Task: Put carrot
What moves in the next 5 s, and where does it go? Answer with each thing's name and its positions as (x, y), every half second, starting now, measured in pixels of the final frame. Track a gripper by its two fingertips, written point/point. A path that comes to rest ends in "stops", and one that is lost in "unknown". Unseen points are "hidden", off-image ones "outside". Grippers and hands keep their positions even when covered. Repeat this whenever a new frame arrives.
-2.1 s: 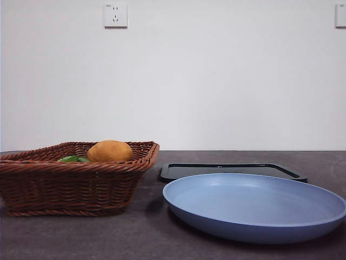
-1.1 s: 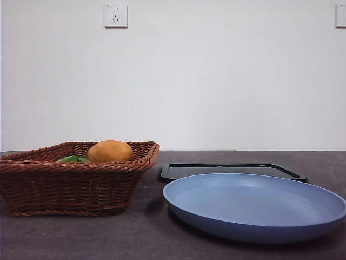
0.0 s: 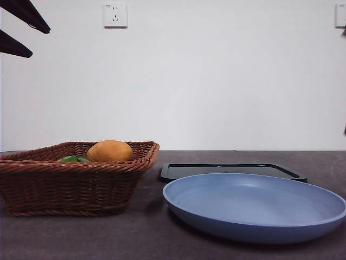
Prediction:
blue plate: (255, 207) (255, 207) (261, 191) (284, 118) (286, 111) (281, 117) (215, 133) (214, 131) (227, 118) (224, 140) (223, 161)
carrot with green leaves: (69, 172) (69, 172) (69, 172) (68, 172) (64, 172) (69, 87) (162, 65) (181, 114) (209, 108) (212, 134) (213, 154)
yellow-brown potato: (110, 153) (110, 153) (110, 153) (113, 152) (125, 146) (122, 149) (112, 151) stops
green pepper: (91, 165) (91, 165) (91, 165) (95, 165) (116, 162) (107, 162) (91, 162) stops
left gripper: (31, 55)/(49, 31) (28, 60)/(46, 35) (25, 74)/(51, 46) (32, 123)/(69, 106) (50, 167)/(84, 163) (55, 87)/(90, 83) (148, 68)/(188, 57) (161, 110)/(207, 108) outside outside outside
right gripper: outside (310, 190)/(340, 198) (322, 200)/(331, 206) outside outside outside (288, 129)/(294, 134) (285, 128)/(291, 132) (282, 111)/(287, 114) (272, 124)/(280, 127) (273, 127)/(287, 132)

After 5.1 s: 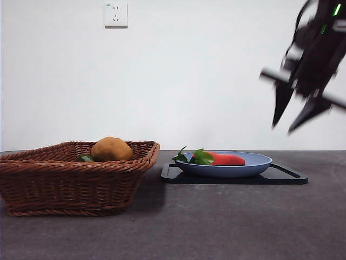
right gripper: (273, 127)/(289, 133) (302, 36)/(305, 37) (318, 22)/(321, 26) (325, 42)/(328, 47) (325, 42)/(328, 48) (325, 42)/(328, 48) (325, 42)/(328, 48) (325, 42)/(328, 48) (325, 42)/(328, 48) (327, 43)/(329, 48) outside

